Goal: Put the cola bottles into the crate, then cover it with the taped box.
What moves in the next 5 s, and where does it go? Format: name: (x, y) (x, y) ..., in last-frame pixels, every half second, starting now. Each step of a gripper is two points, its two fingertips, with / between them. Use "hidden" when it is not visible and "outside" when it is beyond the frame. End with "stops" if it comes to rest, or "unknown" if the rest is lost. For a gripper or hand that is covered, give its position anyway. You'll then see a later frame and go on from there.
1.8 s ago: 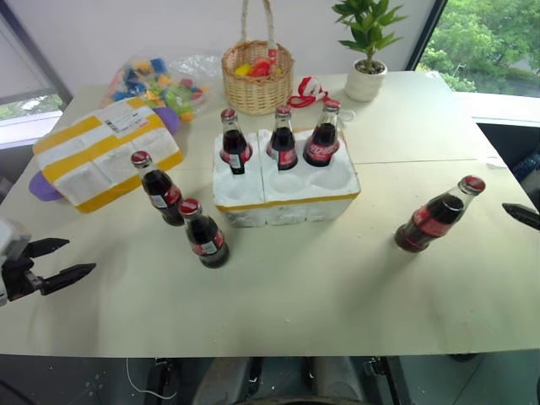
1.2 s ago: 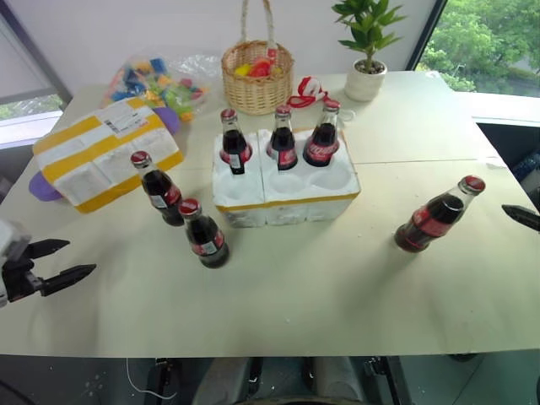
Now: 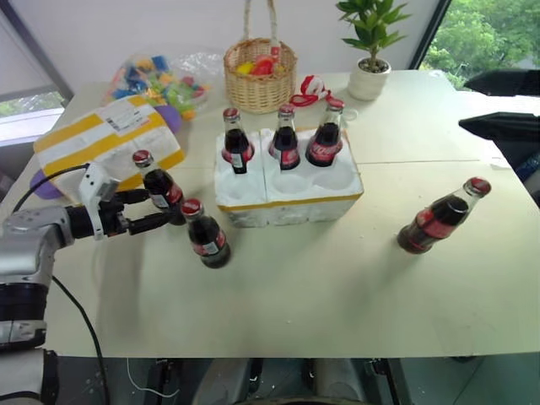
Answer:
glass cola bottle: (162, 191) (162, 191) (159, 186) (187, 176) (214, 165) (238, 159) (243, 169) stops
left gripper: (158, 193)/(175, 215) (167, 186)/(185, 205) (166, 186)/(186, 202) (193, 175)/(210, 197) (220, 164)/(235, 191) (243, 155)/(255, 187) (220, 139)/(229, 171) (176, 172)/(183, 207) (177, 214)/(185, 252) (200, 222)/(211, 259) (213, 223)/(223, 250)
right gripper: (458, 123)/(463, 84) (454, 130)/(461, 95) (445, 143)/(454, 111) (454, 148)/(467, 118) (463, 154)/(479, 125) (467, 157)/(486, 129) (451, 145)/(468, 116) (431, 136)/(444, 106) (422, 139)/(429, 106) (420, 153)/(421, 116) (417, 164)/(416, 124)

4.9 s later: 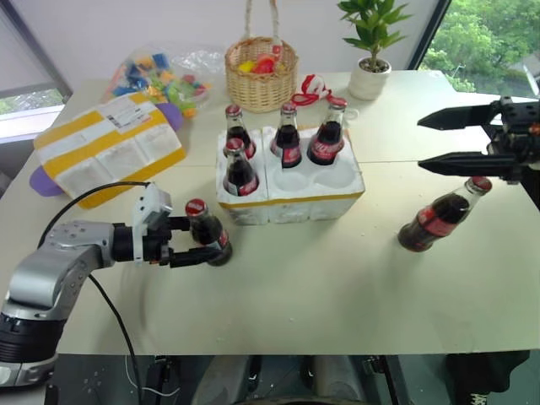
glass cola bottle: (210, 235) (214, 227) (228, 209) (250, 185) (272, 160) (281, 144) (284, 133) (290, 137) (291, 139) (293, 139) (297, 150)
left gripper: (212, 224)/(222, 251) (218, 217)/(228, 245) (233, 199)/(244, 229) (254, 176)/(266, 207) (275, 152)/(288, 184) (285, 137)/(299, 167) (289, 126)/(303, 153) (297, 130)/(307, 158) (298, 132)/(308, 160) (299, 132)/(310, 159) (296, 132)/(313, 163)
right gripper: (418, 164)/(417, 123) (415, 165)/(415, 125) (414, 167)/(416, 128) (415, 170)/(419, 131) (415, 172)/(421, 134) (414, 173)/(422, 136) (414, 171)/(424, 135) (418, 169)/(429, 133) (419, 163)/(432, 128) (422, 158)/(438, 124) (426, 154)/(444, 120)

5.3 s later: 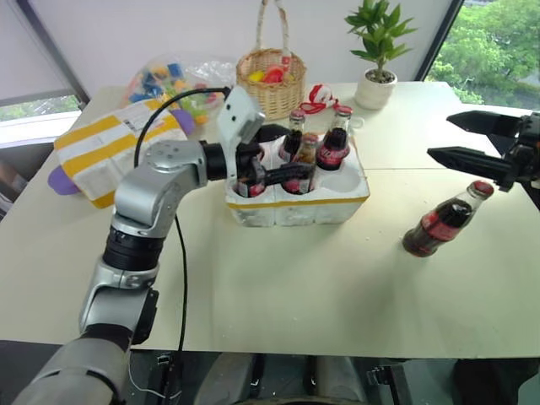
glass cola bottle: (446, 222) (446, 222) (454, 225) (454, 225) (454, 225) (454, 215) (453, 166) (452, 117) (396, 116) (355, 154) (344, 165)
left gripper: (289, 131)/(314, 170) (251, 145)/(264, 180) (199, 184)/(194, 224) (215, 190)/(209, 229) (220, 195)/(215, 234) (221, 197)/(217, 238) (219, 190)/(218, 230) (216, 182)/(218, 221) (213, 176)/(218, 214) (211, 176)/(217, 215) (126, 163)/(153, 198)
right gripper: (427, 151)/(445, 118) (429, 154)/(447, 122) (451, 154)/(472, 121) outside outside (437, 230)/(473, 219) (422, 180)/(456, 170) (407, 131)/(438, 121) (353, 135)/(385, 120) (323, 170)/(348, 145) (381, 149)/(401, 116)

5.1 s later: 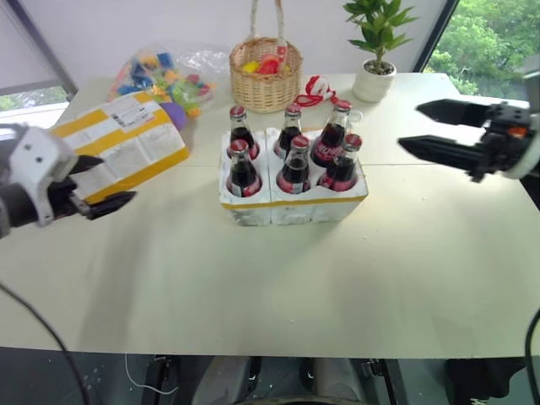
white foam box with yellow tape: (119, 147) (119, 147) (119, 146) (121, 145) (122, 143) (116, 139) (104, 81) (154, 54) (247, 72) (292, 88) (292, 101)
left gripper: (105, 159)/(137, 193) (30, 207)/(48, 216) (65, 172)/(79, 192) (70, 164)/(83, 181) (72, 164)/(82, 175) (62, 157)/(72, 168) (33, 104)/(44, 118) (69, 80)/(78, 96) (154, 92)/(158, 110) (195, 91)/(197, 110) (196, 89)/(197, 107)
right gripper: (397, 142)/(416, 108) (421, 153)/(444, 127) (430, 152)/(455, 130) (439, 148)/(465, 127) (451, 143)/(480, 123) (444, 140)/(473, 119) (435, 139)/(464, 120) (436, 148)/(464, 131) (442, 162)/(471, 147) (443, 170)/(473, 157) (439, 172)/(469, 160)

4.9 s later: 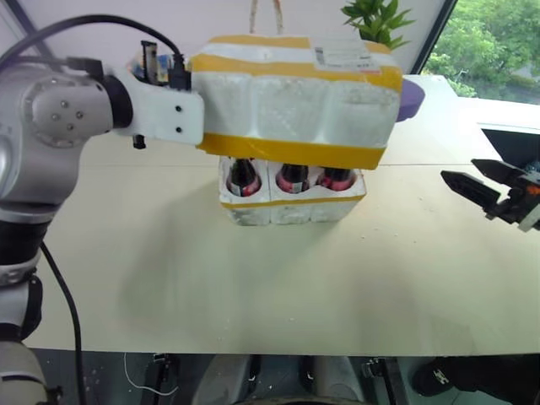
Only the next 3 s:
white foam box with yellow tape: (294, 101) (283, 98) (288, 94) (285, 106) (289, 117) (294, 130) (294, 142)
left gripper: (198, 88)/(198, 106) (189, 92)/(191, 111) (191, 73)/(192, 92) (195, 104)/(197, 123) (205, 117)/(207, 135) (197, 138)/(200, 180) (181, 170)/(182, 215)
right gripper: (440, 172)/(471, 160) (431, 170)/(460, 158) (427, 175)/(455, 163) (428, 173)/(456, 161) (427, 174)/(456, 163) stops

